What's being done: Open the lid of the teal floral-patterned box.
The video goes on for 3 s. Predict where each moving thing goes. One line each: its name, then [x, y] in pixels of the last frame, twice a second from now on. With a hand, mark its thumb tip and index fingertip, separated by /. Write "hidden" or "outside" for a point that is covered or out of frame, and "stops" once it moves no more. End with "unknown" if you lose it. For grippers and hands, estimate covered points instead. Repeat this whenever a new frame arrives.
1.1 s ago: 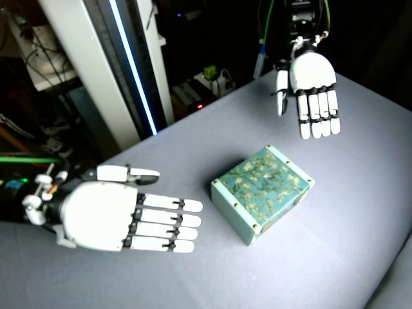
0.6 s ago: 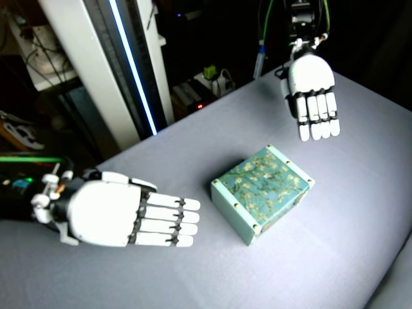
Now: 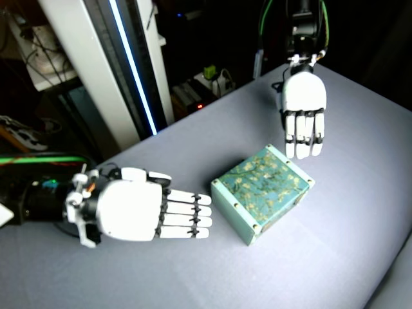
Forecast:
teal floral-patterned box: [262, 193] [262, 193] [263, 192] [265, 191] [271, 187] [275, 188] [277, 191]
left robot hand: [171, 180]/[210, 200] [178, 179]/[219, 200] [180, 177]/[222, 201] [183, 172]/[226, 199] [193, 162]/[241, 193] [201, 170]/[249, 206] [202, 182]/[250, 221]
right robot hand: [285, 129]/[290, 157] [276, 135]/[284, 161] [276, 138]/[285, 163] [280, 137]/[288, 160] [282, 134]/[300, 153] [285, 132]/[315, 152] [283, 132]/[326, 157]

